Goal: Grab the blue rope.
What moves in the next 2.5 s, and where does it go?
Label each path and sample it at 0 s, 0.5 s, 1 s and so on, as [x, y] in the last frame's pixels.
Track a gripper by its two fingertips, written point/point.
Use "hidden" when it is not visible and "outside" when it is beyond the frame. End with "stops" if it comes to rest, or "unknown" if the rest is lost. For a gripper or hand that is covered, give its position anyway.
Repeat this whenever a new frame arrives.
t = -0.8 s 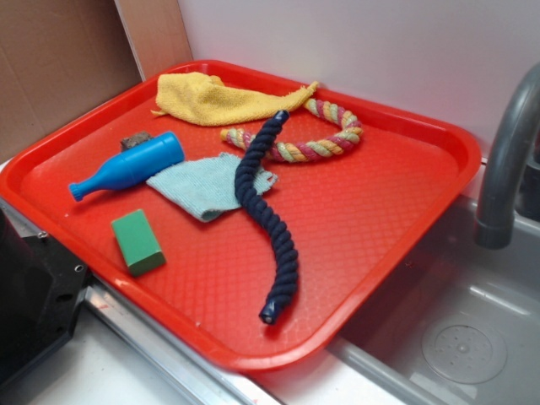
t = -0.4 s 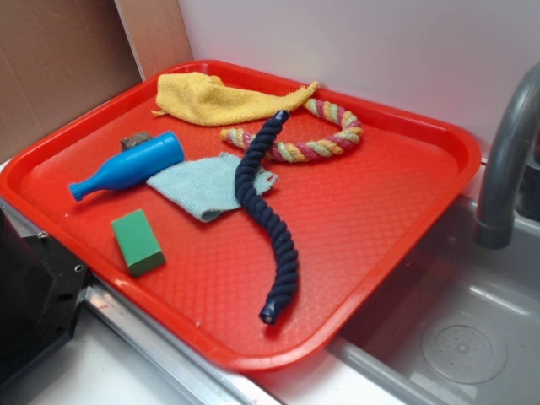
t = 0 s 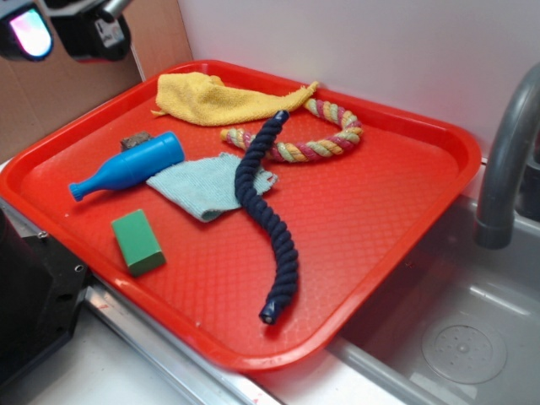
dark blue rope: [263, 214] [263, 214] [263, 214] [263, 214] [257, 202] [246, 134]
robot's right gripper: [37, 47]/[96, 44] [44, 50]/[105, 44] [164, 117]/[239, 113] [218, 183]/[286, 183] [236, 197]/[283, 197] [245, 134]/[272, 137]

